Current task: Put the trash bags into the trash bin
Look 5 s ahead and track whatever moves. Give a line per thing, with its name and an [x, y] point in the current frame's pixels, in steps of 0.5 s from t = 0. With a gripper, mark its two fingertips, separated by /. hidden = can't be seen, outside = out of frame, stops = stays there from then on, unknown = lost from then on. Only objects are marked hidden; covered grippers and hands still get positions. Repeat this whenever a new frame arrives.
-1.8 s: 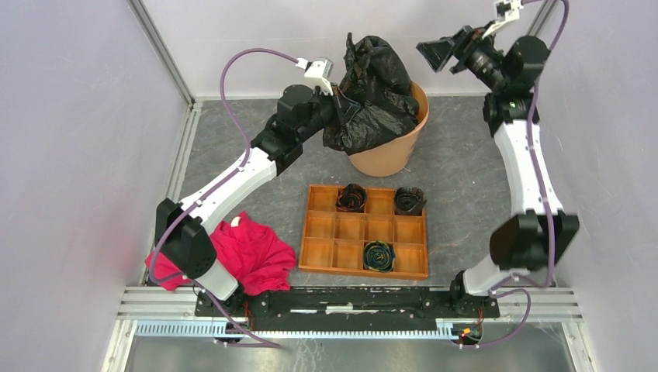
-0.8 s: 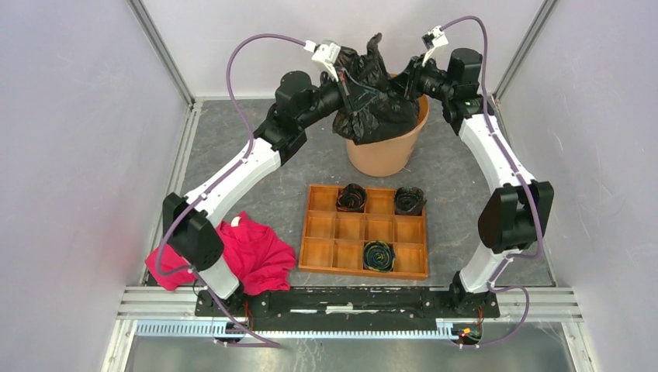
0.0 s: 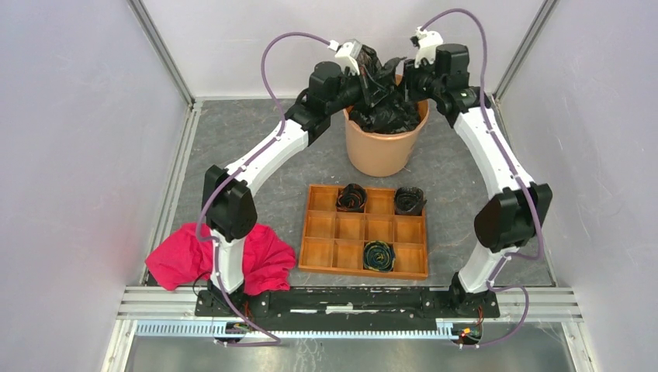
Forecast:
black trash bag: [383, 99] [381, 106] [380, 110] [381, 112] [383, 107] [385, 103] [384, 104] [383, 99] [382, 100] [387, 100] [392, 99]
robot's left gripper: [388, 91]/[388, 91] [386, 105]/[386, 105] [386, 106]/[386, 106] [388, 107]/[388, 107] [374, 108]/[389, 106] [364, 86]/[379, 82] [376, 90]/[376, 90] [372, 82]/[372, 82] [347, 94]/[347, 94] [355, 65]/[355, 65] [361, 84]/[361, 84]
robot's right gripper: [400, 87]/[408, 85] [405, 78]/[426, 80] [382, 89]/[395, 94] [376, 81]/[387, 85] [382, 83]/[382, 83] [387, 73]/[387, 73] [389, 73]/[390, 73] [393, 62]/[393, 62] [407, 76]/[407, 76] [418, 68]/[418, 68] [435, 79]/[439, 79]

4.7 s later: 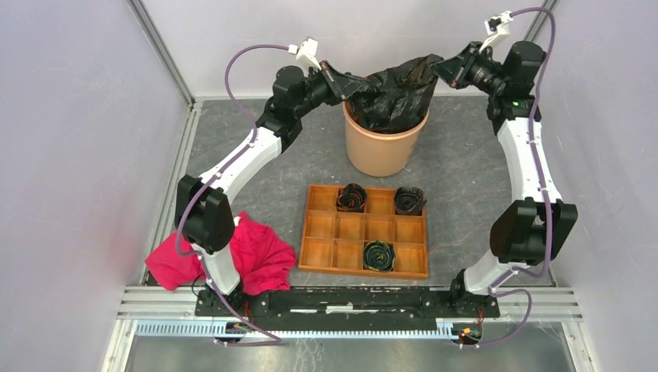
black trash bag: [392, 97] [392, 101] [392, 101] [392, 101] [389, 102] [381, 109] [376, 112] [380, 118] [381, 121] stops
robot's left gripper: [361, 81]/[361, 81] [361, 84]/[361, 84] [362, 83]/[362, 83] [363, 84]/[363, 84] [362, 102]/[362, 102] [367, 115]/[367, 115] [366, 132]/[366, 132] [362, 148]/[362, 148] [354, 155]/[354, 155] [324, 156]/[343, 151] [311, 130]/[327, 121]
robot's right gripper: [432, 67]/[432, 67] [436, 80]/[451, 83] [386, 115]/[396, 113] [387, 115]/[392, 116] [403, 105]/[425, 106] [388, 80]/[418, 78] [402, 118]/[426, 115] [420, 140]/[420, 140] [423, 141]/[426, 141] [415, 142]/[428, 141] [421, 101]/[455, 91]

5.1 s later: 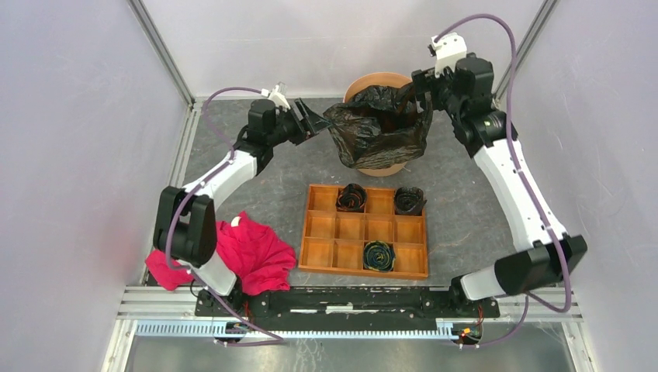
robot's left gripper: [318, 130]/[331, 123] [327, 116]/[329, 114] [326, 112]/[326, 112] [333, 120]/[333, 120] [336, 121]/[336, 121] [334, 121]/[334, 121] [335, 121]/[335, 121] [336, 114]/[336, 114] [338, 114]/[338, 114] [323, 122]/[336, 113] [323, 118]/[342, 110]
robot's right gripper: [421, 90]/[454, 80] [419, 90]/[444, 83] [434, 93]/[434, 93] [428, 98]/[436, 96] [435, 93]/[467, 89] [416, 124]/[441, 121] [428, 124]/[436, 124] [433, 121]/[434, 121] [423, 119]/[429, 121] [453, 112]/[482, 113] [381, 107]/[405, 83]

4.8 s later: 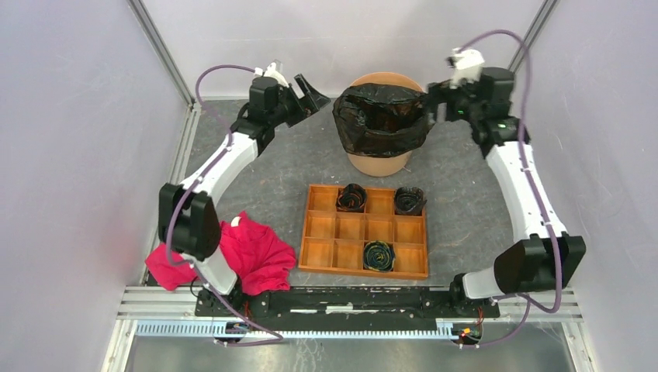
robot's left gripper: [311, 112]/[329, 101] [335, 126]/[351, 119] [337, 110]/[354, 103] [344, 79]/[363, 81] [349, 75]/[363, 79] [358, 73]/[361, 73] [358, 70]/[358, 70] [356, 75]/[356, 75] [357, 75]/[357, 75] [356, 87]/[356, 87] [344, 109]/[344, 109]
robot's right gripper: [424, 106]/[454, 96] [376, 109]/[393, 84] [383, 88]/[385, 86] [386, 70]/[388, 67] [386, 68]/[390, 64] [388, 66]/[396, 58] [396, 65]/[407, 57] [398, 67]/[407, 61] [406, 75]/[412, 76] [402, 88]/[405, 95] [408, 101]/[414, 109]

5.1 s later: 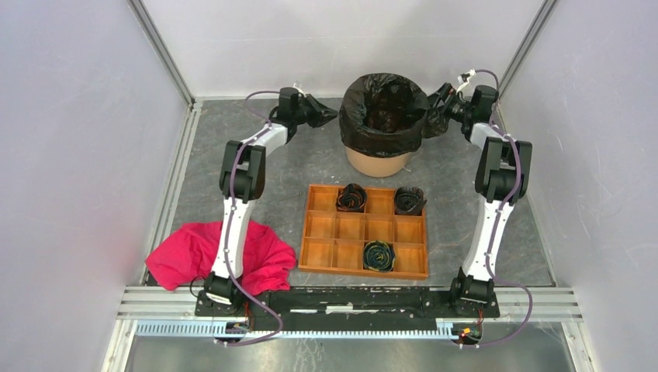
robot's left gripper: [336, 115]/[337, 113] [320, 112]/[326, 102] [339, 132]/[341, 120] [348, 132]/[348, 131] [349, 140]/[349, 140] [349, 144]/[349, 144] [349, 145]/[349, 145] [349, 145]/[349, 145] [349, 146]/[349, 146] [350, 147]/[350, 147] [340, 158]/[345, 147]
robot's right gripper: [414, 105]/[422, 113] [422, 100]/[429, 109] [435, 97]/[442, 108] [454, 109]/[472, 115] [410, 100]/[425, 98] [377, 107]/[384, 103] [371, 129]/[375, 126] [375, 130]/[380, 128] [387, 124]/[394, 121] [381, 137]/[390, 132] [378, 108]/[404, 94]

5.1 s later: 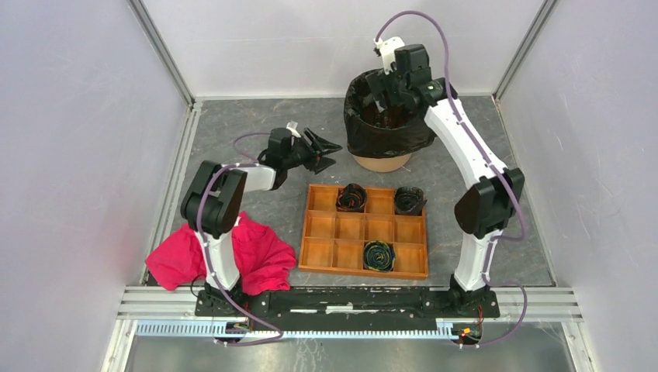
black trash bag: [393, 113] [393, 113] [393, 113] [395, 115] [408, 123] [471, 137] [500, 143] [503, 146] [506, 151] stops
orange trash bin: [387, 120] [387, 120] [387, 120] [389, 122] [401, 129] [464, 141] [492, 146] [496, 150] [499, 157] stops
robot's left gripper: [334, 160]/[340, 148] [310, 144]/[320, 131] [303, 144]/[316, 136] [301, 145]/[315, 137] [302, 145]/[315, 137] [303, 147]/[316, 139] [304, 147]/[316, 139] [305, 147]/[316, 139] [296, 141]/[311, 134] [293, 120]/[308, 114] [297, 119]/[312, 114]
robot's right gripper: [381, 99]/[409, 85] [415, 107]/[449, 107] [410, 115]/[436, 123] [415, 117]/[424, 122] [444, 133]/[444, 133] [521, 170]/[521, 171] [540, 173]/[540, 173] [540, 175]/[540, 175] [529, 163]/[549, 180] [537, 137]/[572, 154] [503, 157]/[535, 169]

